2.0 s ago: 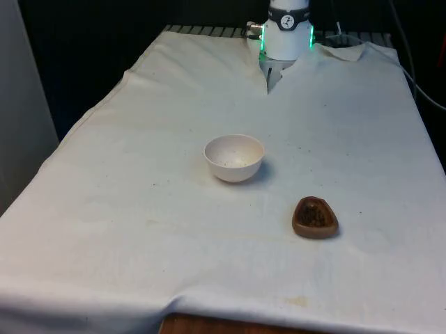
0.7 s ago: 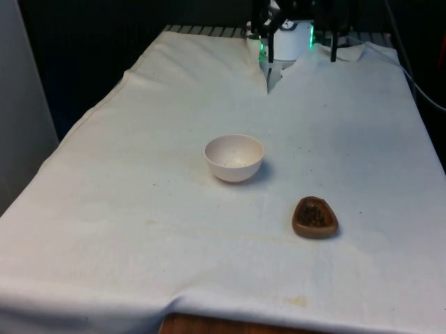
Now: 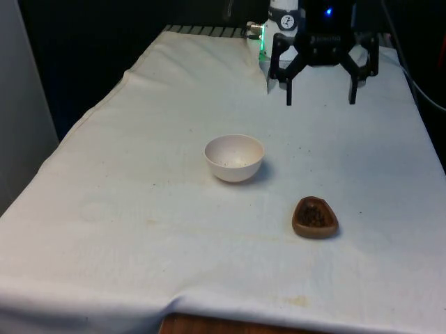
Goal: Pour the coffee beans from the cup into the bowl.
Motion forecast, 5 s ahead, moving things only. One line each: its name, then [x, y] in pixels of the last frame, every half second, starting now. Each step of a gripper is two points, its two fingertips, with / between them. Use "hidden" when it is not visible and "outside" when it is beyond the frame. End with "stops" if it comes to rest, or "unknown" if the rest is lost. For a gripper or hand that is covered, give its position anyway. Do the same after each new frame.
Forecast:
black robot gripper: [289, 104]/[352, 103] [293, 128]/[354, 127] [282, 148]/[341, 148] [268, 168]/[326, 167] [266, 188]/[325, 187] [266, 198]/[323, 197] [263, 205]/[320, 205] [257, 211]/[314, 211] [251, 217]/[307, 217] [252, 224]/[308, 223] [261, 227]/[318, 225]

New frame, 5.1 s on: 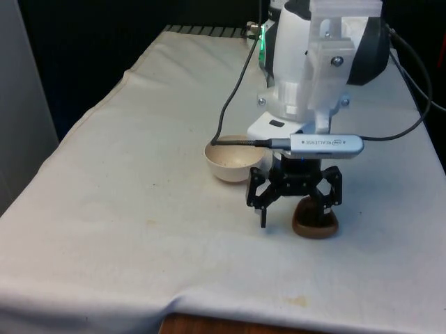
brown wooden cup: [315, 218] [315, 218] [313, 221] [312, 223] [309, 225] [305, 223] [289, 211] [278, 194] [267, 177] [254, 160] [244, 148]
coffee beans: [312, 216] [312, 216] [312, 219] [311, 222] [310, 223] [305, 221] [290, 209] [279, 192] [268, 175] [255, 158] [245, 145]
black robot gripper: [263, 227]/[320, 225] [261, 226]/[316, 225] [269, 228]/[309, 225] [277, 230]/[301, 224] [282, 231]/[294, 223] [277, 228]/[289, 220] [262, 216]/[274, 208] [250, 199]/[263, 191] [238, 181]/[251, 173] [225, 163]/[238, 155] [215, 150]/[228, 142]

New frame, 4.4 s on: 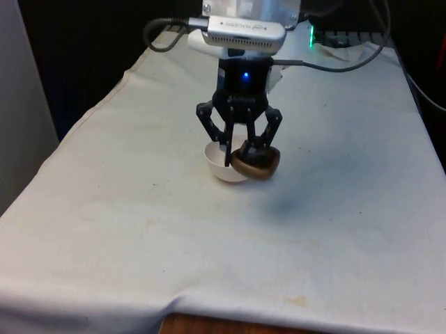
brown wooden cup: [256, 163] [246, 151] [236, 139] [233, 131] [231, 126] [224, 123] [212, 121] [208, 117] [211, 117] stops
coffee beans: [256, 160] [247, 148] [237, 135] [234, 127] [232, 122] [231, 121] hidden hidden hidden hidden hidden
black robot gripper: [226, 166]/[240, 157] [217, 153]/[230, 145] [207, 140]/[221, 132] [204, 131]/[218, 124] [203, 125]/[216, 118] [197, 122]/[210, 115] [185, 119]/[198, 112] [181, 114]/[194, 108] [185, 115]/[197, 109] stops

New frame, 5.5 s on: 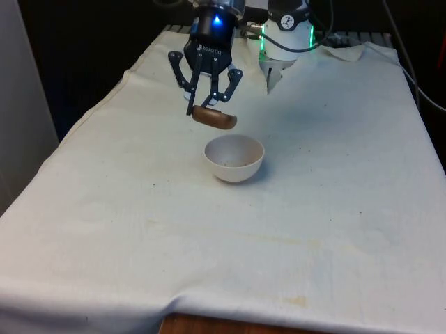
black robot gripper: [188, 114]/[201, 109] [187, 116]/[200, 111] [186, 120]/[199, 113] [185, 120]/[198, 114] [184, 121]/[197, 115] [184, 120]/[196, 114] [184, 117]/[196, 111] [184, 114]/[195, 108] [183, 113]/[194, 107] stops

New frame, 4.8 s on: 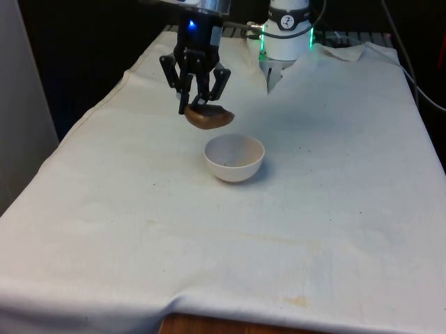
brown wooden cup: [208, 117] [208, 118] [205, 120] [201, 122] [195, 123] [187, 122] [182, 122] [183, 123] [186, 123] [190, 121] [193, 119]
black robot gripper: [181, 113]/[192, 108] [180, 114]/[190, 109] [178, 115]/[187, 111] [174, 117]/[183, 113] [168, 118]/[176, 113] [162, 115]/[170, 111] [156, 114]/[164, 112] [158, 114]/[166, 112] [160, 113]/[169, 111] [165, 110]/[174, 109] [168, 107]/[178, 106]

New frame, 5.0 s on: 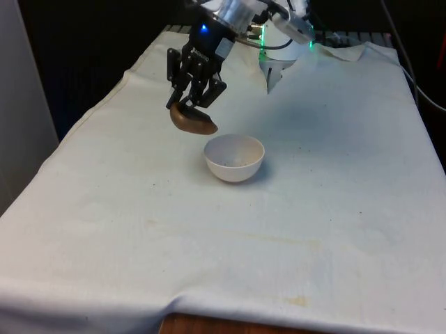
brown wooden cup: [193, 119] [193, 110] [198, 101] [206, 96] [209, 95] [212, 93] [215, 88] [215, 84] [212, 82] [213, 77] [219, 69]
black robot gripper: [168, 107]/[178, 106] [169, 97]/[179, 96] [174, 86]/[185, 86] [183, 79]/[195, 79] [187, 76]/[200, 77] [191, 72]/[204, 75] [196, 66]/[209, 69] [198, 60]/[210, 65] [197, 56]/[209, 62] [200, 50]/[211, 56] [207, 41]/[219, 48]

